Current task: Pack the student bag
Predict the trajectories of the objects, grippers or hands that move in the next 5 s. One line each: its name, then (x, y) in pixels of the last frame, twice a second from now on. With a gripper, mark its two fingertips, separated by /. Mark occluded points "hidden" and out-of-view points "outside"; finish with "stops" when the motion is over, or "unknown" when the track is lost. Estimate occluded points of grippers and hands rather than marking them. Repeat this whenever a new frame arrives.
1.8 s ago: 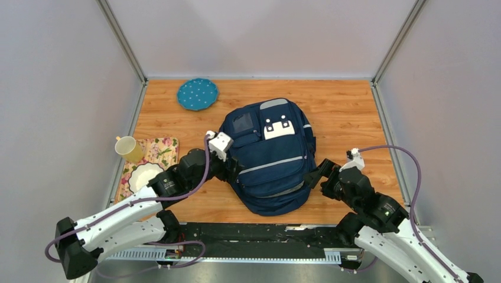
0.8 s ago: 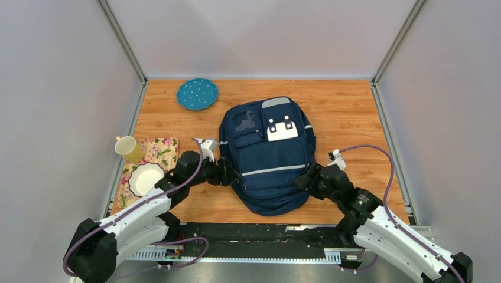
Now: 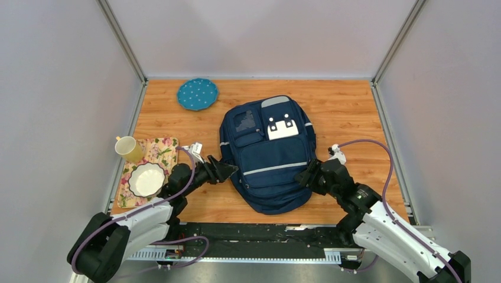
navy blue backpack: (268, 154) (268, 154) (268, 154) (267, 152) (265, 150) (266, 149) (267, 147) (268, 146) stops
robot's left gripper: (228, 167)/(236, 166) (233, 169)/(238, 167) (236, 167)/(241, 166) (241, 164)/(241, 164) (242, 170)/(242, 170) (251, 169)/(251, 169) (255, 170)/(255, 170) (256, 169)/(256, 169) (256, 167)/(256, 167) stops
robot's right gripper: (295, 177)/(307, 182) (295, 176)/(306, 181) (293, 176)/(304, 180) (294, 173)/(306, 178) (296, 150)/(311, 154) (301, 170)/(309, 169) (268, 198)/(277, 195) (259, 191)/(268, 190) (256, 182)/(265, 181) (260, 174)/(269, 174) (263, 174)/(272, 174)

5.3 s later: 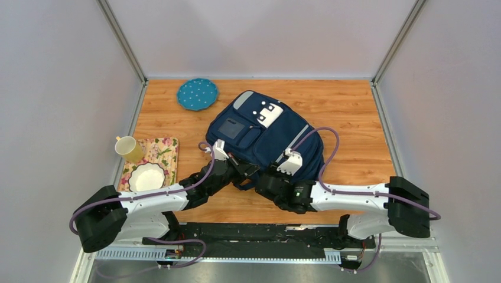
navy blue backpack: (265, 142) (265, 143) (264, 144) (263, 145) (261, 144) (259, 144) (258, 145) (259, 148) stops
robot's left gripper: (259, 167)/(259, 167) (260, 166)/(260, 166) (257, 167)/(257, 167) (257, 169)/(257, 169) (257, 169)/(257, 169) (257, 168)/(257, 168) (256, 168)/(256, 168) (260, 175)/(260, 175) (247, 187)/(248, 188) (251, 190)/(259, 188) (251, 179)/(258, 173)
robot's right gripper: (263, 172)/(271, 175) (270, 172)/(270, 172) (275, 178)/(275, 178) (279, 181)/(279, 181) (278, 178)/(286, 178) (278, 175)/(281, 175) (286, 173)/(286, 173) (292, 179)/(292, 179) (302, 183)/(302, 183) (298, 186)/(298, 186) (294, 188)/(294, 188)

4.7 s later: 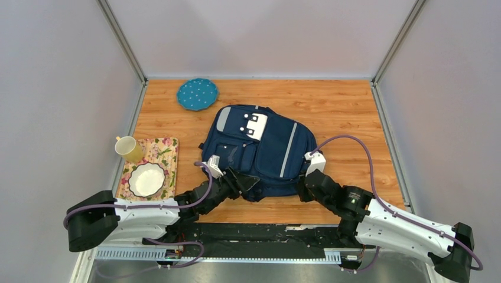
navy blue backpack: (260, 151) (259, 151) (253, 153) (251, 157) (250, 158) stops
robot's left gripper: (251, 181)/(258, 177) (253, 176)/(254, 175) (239, 173)/(239, 173) (236, 182)/(236, 182) (236, 181)/(236, 181) (235, 182)/(235, 182) (235, 181)/(235, 181) (233, 181)/(234, 181) (222, 185)/(230, 183) (232, 196)/(241, 192) (241, 190)/(249, 185)
robot's right gripper: (296, 187)/(296, 187) (292, 188)/(292, 188) (299, 183)/(299, 183) (307, 178)/(307, 178) (293, 186)/(304, 184) (291, 191)/(299, 188) (292, 193)/(297, 191) (298, 189)/(298, 189) stops

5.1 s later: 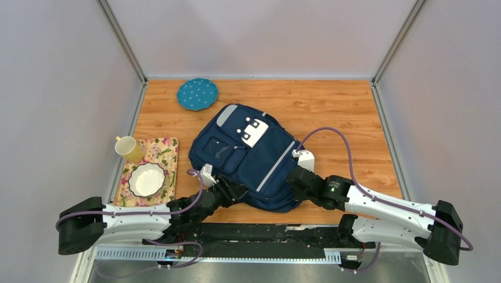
navy blue backpack: (248, 159) (248, 157) (248, 158) (248, 159) (248, 159) (248, 159) (248, 159) (248, 161) (245, 169) (242, 171) (240, 170)
robot's left gripper: (243, 188)/(249, 185) (241, 181)/(241, 181) (231, 180)/(231, 180) (209, 166)/(221, 167) (245, 170)/(257, 183) (272, 168)/(282, 184) (276, 168)/(280, 175) (275, 180)/(275, 180) (258, 195)/(258, 195) (251, 197)/(251, 197) (249, 194)/(249, 194)
robot's right gripper: (295, 189)/(295, 189) (296, 187)/(296, 187) (301, 178)/(301, 178) (302, 179)/(302, 179) (302, 179)/(302, 179) (302, 179)/(302, 179) (302, 178)/(302, 178) (302, 178)/(302, 178) (293, 180)/(293, 180) (286, 174)/(286, 174) (284, 170)/(284, 170)

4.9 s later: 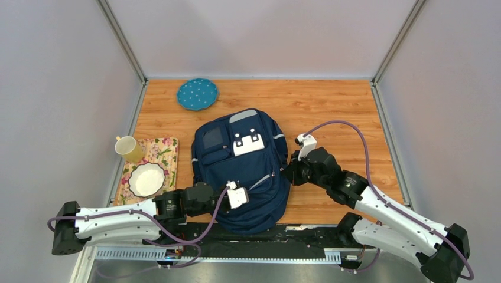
robot's left gripper: (249, 194)/(249, 194) (247, 193)/(247, 193) (243, 193)/(243, 193) (239, 193)/(239, 193) (240, 193)/(240, 193) (240, 192)/(240, 192) (239, 192)/(239, 192) (238, 194)/(238, 194) (239, 191)/(239, 191) (240, 194)/(240, 194) (235, 181)/(242, 196)
robot's right gripper: (284, 170)/(284, 170) (282, 169)/(282, 169) (278, 182)/(278, 182) (276, 168)/(276, 168) (276, 161)/(276, 161) (274, 156)/(274, 156) (273, 157)/(273, 157) (272, 182)/(273, 182) (277, 159)/(277, 159) (274, 153)/(274, 153) (283, 145)/(300, 144)

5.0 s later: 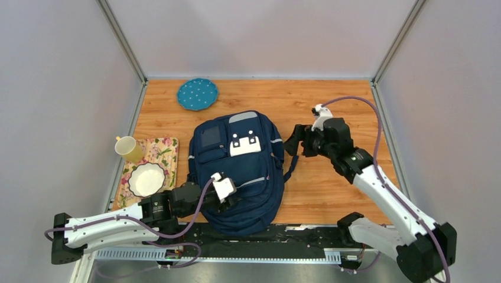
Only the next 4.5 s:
navy blue backpack: (236, 172) (235, 171) (240, 169) (257, 165) (269, 164) (269, 166) (266, 155) (266, 156) (268, 159) (268, 159)
robot's left gripper: (235, 183)/(242, 197) (224, 170)/(238, 184) (219, 167)/(234, 179) (201, 160)/(219, 168) (207, 158)/(223, 162) (225, 175)/(238, 175) (225, 159)/(238, 157) (222, 157)/(235, 156) (218, 150)/(232, 152) (211, 147)/(226, 150)
robot's right gripper: (282, 145)/(300, 144) (265, 156)/(279, 160) (264, 156)/(269, 158) (283, 144)/(288, 147) (304, 146)/(309, 150) (298, 152)/(303, 155) (292, 140)/(297, 143) (293, 147)/(304, 152) (303, 146)/(321, 150) (310, 148)/(330, 153)

